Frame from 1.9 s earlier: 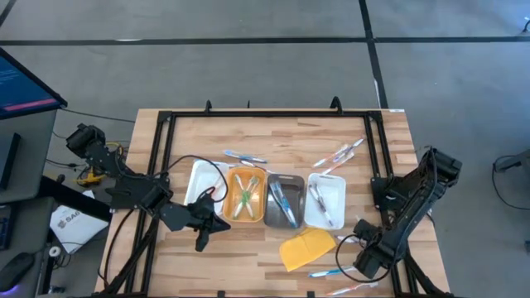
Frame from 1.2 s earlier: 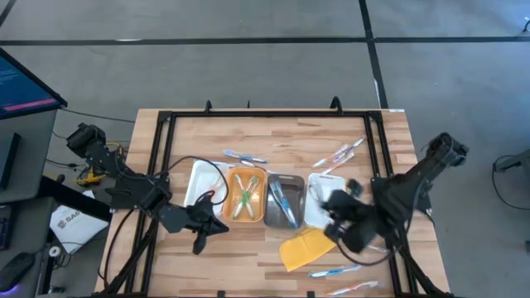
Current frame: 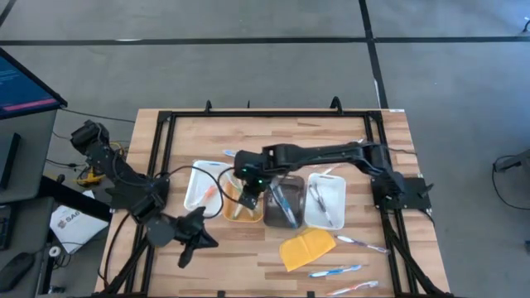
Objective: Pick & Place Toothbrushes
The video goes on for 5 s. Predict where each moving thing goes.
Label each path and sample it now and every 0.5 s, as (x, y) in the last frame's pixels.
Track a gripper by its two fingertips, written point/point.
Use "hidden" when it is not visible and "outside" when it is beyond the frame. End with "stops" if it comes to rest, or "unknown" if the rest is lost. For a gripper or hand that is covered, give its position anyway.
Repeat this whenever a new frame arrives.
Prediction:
robot's left gripper: (218, 245)/(218, 245) (209, 254)/(209, 254) (210, 251)/(210, 251) (210, 251)/(210, 251) (215, 243)/(215, 243) (241, 232)/(241, 232) (256, 216)/(256, 216) (262, 215)/(262, 215) (264, 208)/(264, 208) (267, 224)/(267, 224) (266, 228)/(266, 228)
robot's right gripper: (246, 196)/(246, 196) (248, 195)/(249, 195) (247, 197)/(249, 194) (253, 208)/(256, 201) (285, 202)/(286, 192) (304, 204)/(306, 201) (306, 211)/(306, 211) (304, 213)/(304, 213) (306, 215)/(306, 215) (342, 231)/(342, 231) (357, 255)/(357, 255)

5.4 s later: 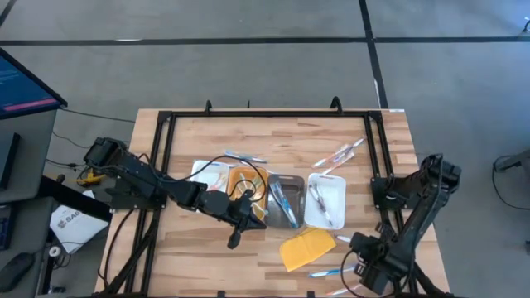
purple and white toothbrush: (363, 244) (364, 245) (365, 245) (365, 242) (361, 223) (352, 207) (323, 201) (323, 203) stops
robot's left gripper: (266, 228)/(266, 228) (266, 228)/(266, 228) (266, 228)/(266, 228) (266, 229)/(266, 229) (262, 232)/(262, 232) (256, 236)/(256, 236) (253, 242)/(253, 242) (250, 248)/(250, 249) stops
robot's right gripper: (367, 250)/(368, 247) (368, 249)/(376, 237) (367, 251)/(371, 244) (377, 251)/(377, 250) (381, 243)/(381, 243) (354, 215)/(354, 215) (327, 201)/(327, 201) (328, 200)/(328, 200) (330, 206)/(330, 206) stops

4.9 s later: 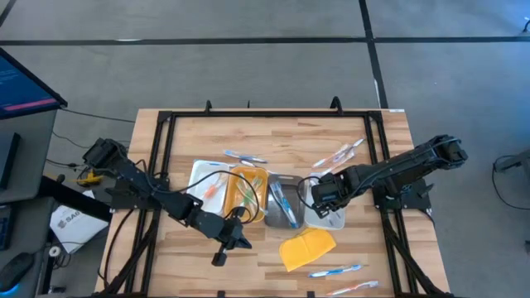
robot's left gripper: (251, 248)/(251, 248) (251, 249)/(251, 249) (251, 249)/(251, 249) (251, 249)/(251, 249) (251, 248)/(251, 248) (251, 248)/(251, 248) (251, 248)/(251, 249) (251, 248)/(251, 249) (250, 249)/(250, 249) (257, 235)/(257, 235) (271, 203)/(271, 203)
robot's right gripper: (332, 205)/(332, 205) (332, 207)/(335, 205) (325, 205)/(332, 199) (318, 196)/(323, 192) (319, 196)/(322, 193) (324, 193)/(324, 193) (328, 192)/(328, 192) (322, 192)/(322, 192) (319, 198)/(324, 192) (334, 181)/(343, 169) (332, 183)/(339, 172)

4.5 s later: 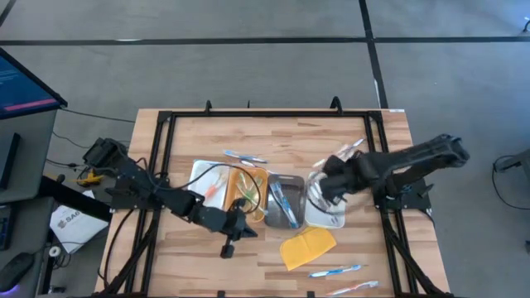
robot's left gripper: (257, 235)/(257, 235) (271, 203)/(271, 203) (273, 200)/(273, 200) (272, 209)/(272, 209) (271, 213)/(271, 213) (269, 215)/(269, 215) (268, 218)/(268, 218) stops
robot's right gripper: (334, 181)/(343, 169) (332, 183)/(339, 172) (343, 150)/(353, 145) (350, 134)/(357, 133) (346, 145)/(352, 145) (350, 144)/(353, 144) (348, 143)/(351, 143) (355, 147)/(355, 147) (348, 149)/(355, 151) (346, 149)/(355, 151) (350, 148)/(350, 148)

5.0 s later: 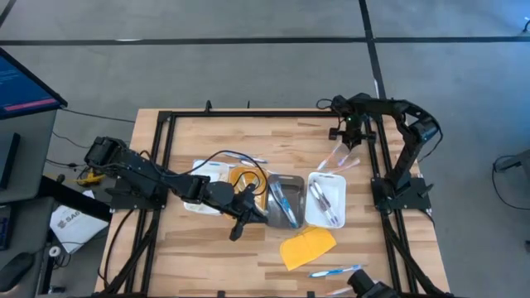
purple and white toothbrush: (349, 151) (349, 147) (349, 142) (350, 143) (342, 177) (330, 200) (327, 204) stops
robot's right gripper: (350, 148)/(350, 148) (351, 150)/(351, 150) (347, 141)/(347, 141) (349, 135)/(349, 135) (337, 169)/(337, 169) (327, 200)/(327, 200) (325, 195)/(325, 195) (325, 200)/(328, 196) (332, 200)/(342, 188) (344, 220)/(352, 206) (330, 248)/(331, 229)

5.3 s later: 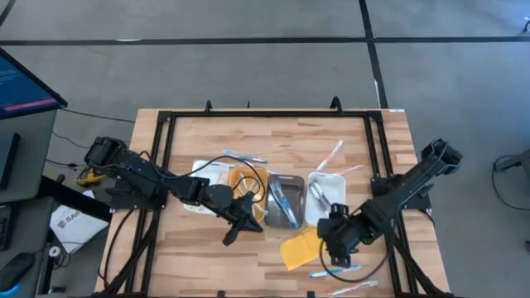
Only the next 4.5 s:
orange and white toothbrush: (353, 288) (353, 288) (353, 288) (353, 288) (349, 276) (334, 247) (318, 219) (304, 204) (290, 199) (276, 193)
blue and white toothbrush: (335, 271) (335, 271) (335, 271) (335, 271) (330, 264) (333, 260) (336, 256) stops
robot's left gripper: (262, 232)/(262, 232) (262, 231)/(262, 231) (265, 225)/(265, 225) (265, 224)/(265, 224) (264, 225)/(264, 225) (264, 226)/(264, 226) (272, 221)/(272, 221) (272, 203)/(269, 211) (273, 196)/(270, 210) (273, 187)/(271, 200)
robot's right gripper: (327, 250)/(327, 232) (339, 279)/(339, 261) outside/(355, 280) (360, 295)/(358, 276) (357, 278)/(357, 276) (351, 266)/(351, 265) (318, 215)/(319, 214) (281, 206)/(281, 205) (269, 201)/(269, 200) (268, 196)/(268, 195)

